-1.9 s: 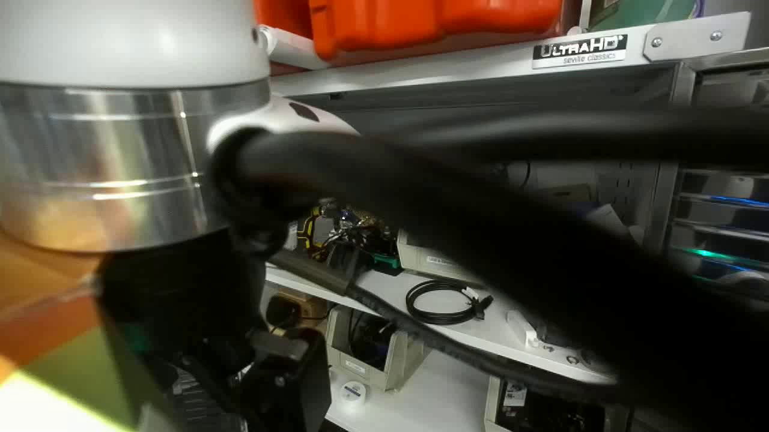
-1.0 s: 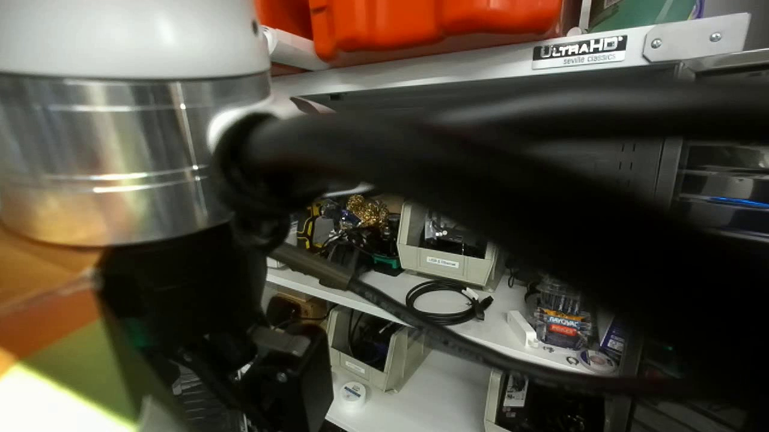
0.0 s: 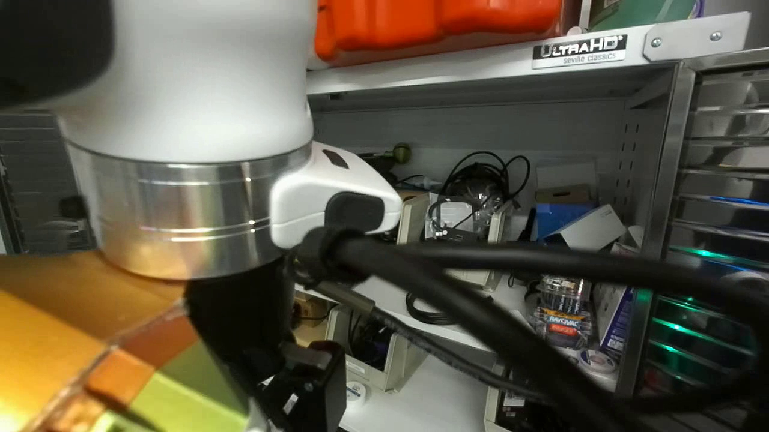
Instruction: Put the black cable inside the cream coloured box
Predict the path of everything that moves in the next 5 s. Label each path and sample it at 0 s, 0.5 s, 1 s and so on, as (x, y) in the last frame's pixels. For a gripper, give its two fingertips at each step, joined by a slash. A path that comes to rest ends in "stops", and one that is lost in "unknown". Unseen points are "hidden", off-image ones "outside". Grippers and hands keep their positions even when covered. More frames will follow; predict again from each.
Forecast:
coiled black cable: (446, 302) (446, 302) (446, 302) (446, 302) (446, 302) (446, 302) (446, 302) (446, 302) (442, 303) (440, 304) (423, 306)
gripper: outside/(194, 400) (346, 408)/(260, 371) (422, 374)/(350, 341) (440, 332)/(385, 303) (473, 318)/(426, 291) (476, 312)/(436, 284) (469, 328)/(432, 300) (465, 347)/(428, 318) (458, 342)/(425, 316) (452, 338)/(437, 327) (448, 334)/(443, 331)

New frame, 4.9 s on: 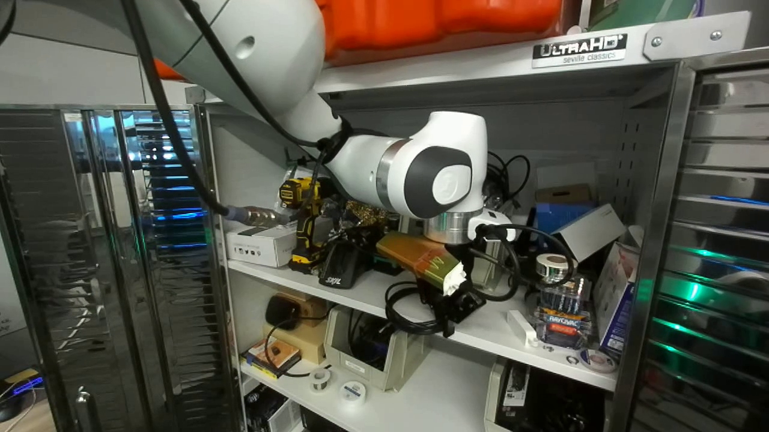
coiled black cable: (424, 308) (416, 292) (429, 266) (455, 238) (471, 218) (477, 213) (478, 212) (473, 212) (467, 212) stops
gripper: (449, 336)/(444, 333) (447, 312)/(441, 309) (463, 279)/(456, 277) (466, 258)/(460, 256) (476, 232)/(471, 230) (494, 221)/(489, 219) (494, 222)/(489, 219) (482, 221)/(477, 218) (464, 235)/(459, 233) (474, 225)/(464, 222) (480, 217)/(449, 209)

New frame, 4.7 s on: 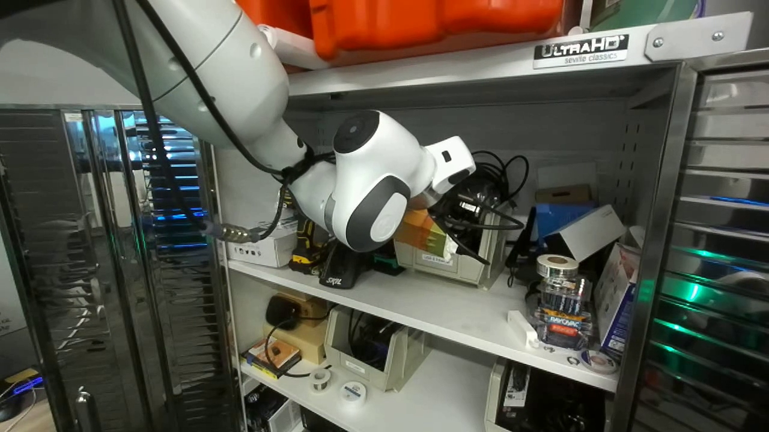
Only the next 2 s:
gripper: (477, 221)/(460, 217) (477, 216)/(441, 208) (457, 224)/(419, 214) (435, 255)/(392, 243) (374, 314)/(323, 287)

